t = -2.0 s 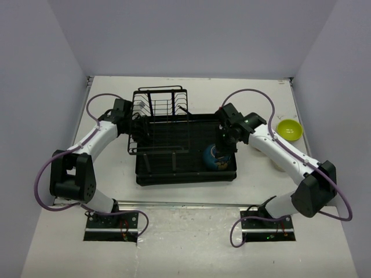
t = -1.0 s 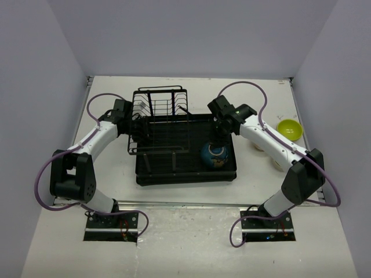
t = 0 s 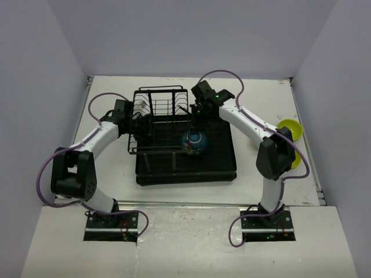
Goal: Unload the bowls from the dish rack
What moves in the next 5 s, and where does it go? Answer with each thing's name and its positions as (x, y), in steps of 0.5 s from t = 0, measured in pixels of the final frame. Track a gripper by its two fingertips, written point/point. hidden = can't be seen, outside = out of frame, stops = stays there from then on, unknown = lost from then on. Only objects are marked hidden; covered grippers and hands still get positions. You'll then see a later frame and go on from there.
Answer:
blue patterned bowl: (194, 142) (187, 137) (187, 137) (187, 137) (185, 136) (182, 136) (179, 136) (178, 136) stops
robot's right gripper: (192, 133)/(192, 133) (188, 131)/(188, 131) (197, 120)/(210, 123) (186, 133)/(199, 139) (185, 135)/(198, 141) (184, 133)/(197, 140) (180, 130)/(191, 137) (178, 129)/(189, 136) (180, 126)/(187, 136) (178, 122)/(180, 133) (179, 128)/(180, 134)

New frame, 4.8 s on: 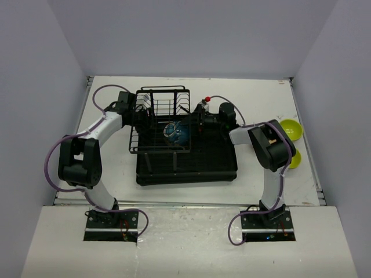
blue patterned bowl: (177, 133) (177, 132) (181, 133) (197, 118) (243, 101) (262, 106) (264, 113) stops
robot's left gripper: (156, 134)/(163, 132) (155, 134)/(163, 132) (156, 134)/(163, 132) (156, 134)/(163, 132) (156, 134)/(164, 131) (157, 133)/(164, 130) (158, 132)/(165, 129) (157, 132)/(166, 129) (155, 134)/(165, 130) (151, 138)/(161, 136) (147, 136)/(158, 133)
robot's right gripper: (179, 125)/(180, 133) (177, 128)/(177, 129) (177, 128)/(177, 128) (194, 114)/(194, 115) (237, 91)/(238, 91) (253, 107)/(253, 108) (253, 114)/(253, 114) (249, 113)/(255, 115) (247, 111)/(257, 114) (250, 105)/(262, 109) (251, 106)/(263, 110)

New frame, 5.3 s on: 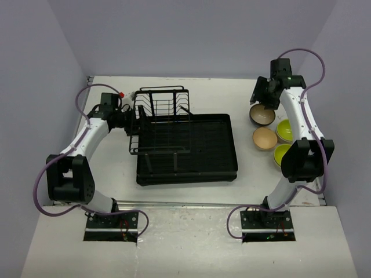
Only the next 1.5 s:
robot's left gripper: (146, 133)/(155, 129) (137, 132)/(147, 127) (134, 132)/(143, 126) (139, 124)/(143, 118)
robot's right gripper: (252, 103)/(265, 108) (243, 109)/(259, 114) (237, 110)/(254, 115) (233, 111)/(250, 116)

